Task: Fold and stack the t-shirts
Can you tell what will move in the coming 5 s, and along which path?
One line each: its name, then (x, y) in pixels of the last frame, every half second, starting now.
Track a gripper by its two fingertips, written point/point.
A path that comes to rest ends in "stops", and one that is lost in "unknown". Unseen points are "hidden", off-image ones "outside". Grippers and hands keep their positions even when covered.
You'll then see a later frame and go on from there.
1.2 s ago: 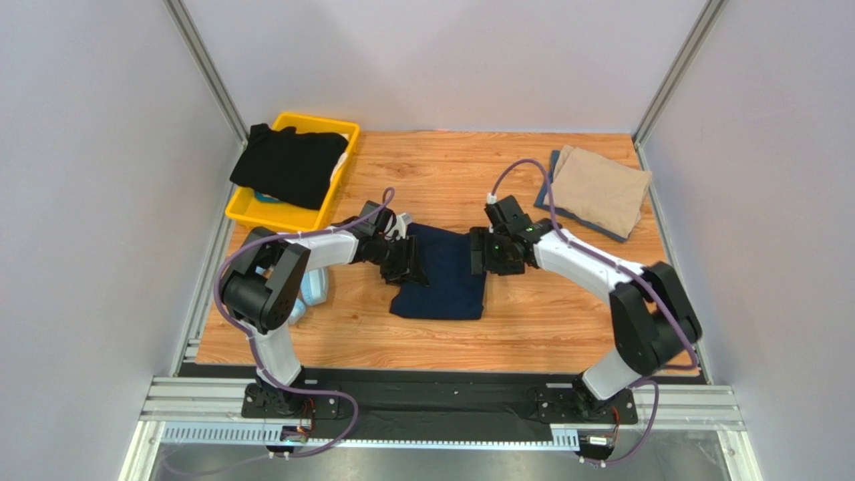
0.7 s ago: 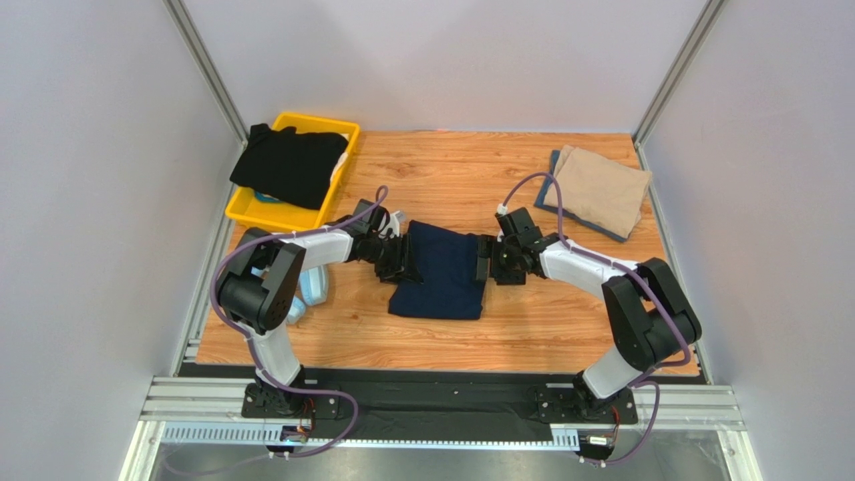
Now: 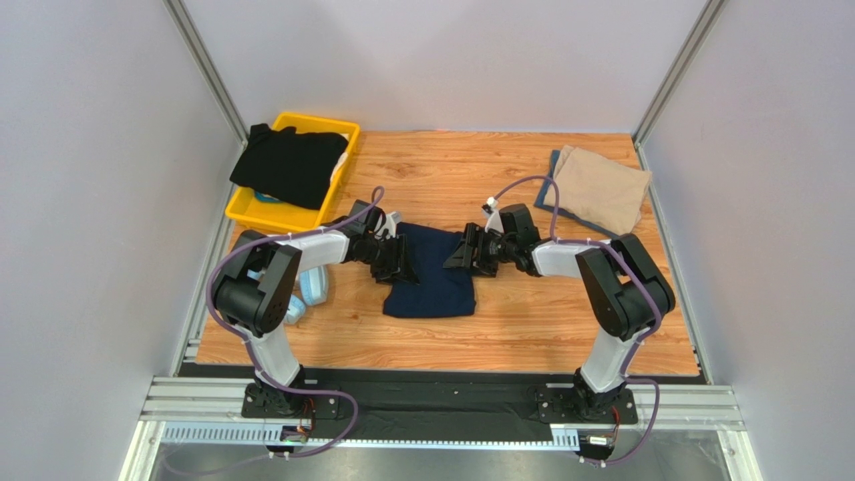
folded navy t-shirt: (432, 273) (425, 277) (431, 273) (439, 271) (443, 273) (445, 273) (452, 250) (463, 219) (503, 184) (550, 173) (573, 168)
robot's left gripper: (406, 284)/(418, 281) (407, 285)/(417, 282) (406, 284)/(417, 282) (404, 284)/(415, 281) (407, 283)/(417, 281) (413, 284)/(423, 282) (396, 289)/(408, 287) (389, 293)/(401, 292) (389, 294)/(401, 293) (393, 295)/(404, 294) (397, 296)/(407, 295)
robot's right gripper: (444, 268)/(461, 274) (438, 282)/(445, 284) (449, 281)/(450, 282) (454, 273)/(468, 274) (475, 286)/(494, 287) (466, 279)/(467, 279) (473, 253)/(474, 253) (483, 221)/(484, 221) (523, 184)/(524, 184) (566, 175)/(568, 175) (596, 172)/(596, 172)

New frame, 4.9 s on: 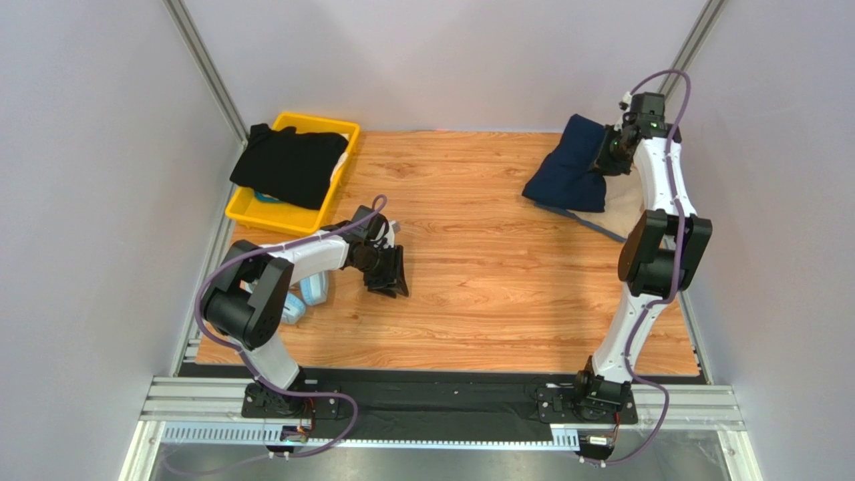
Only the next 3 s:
folded navy t-shirt: (572, 168) (581, 168) (592, 175) (591, 180) (596, 180) (592, 183) (592, 187)
robot's right gripper: (594, 172)/(595, 172) (607, 174)/(608, 174) (616, 180)/(620, 182) (617, 180)/(630, 188) (620, 146)/(633, 155) (595, 195)/(605, 202) (558, 156)/(571, 163)

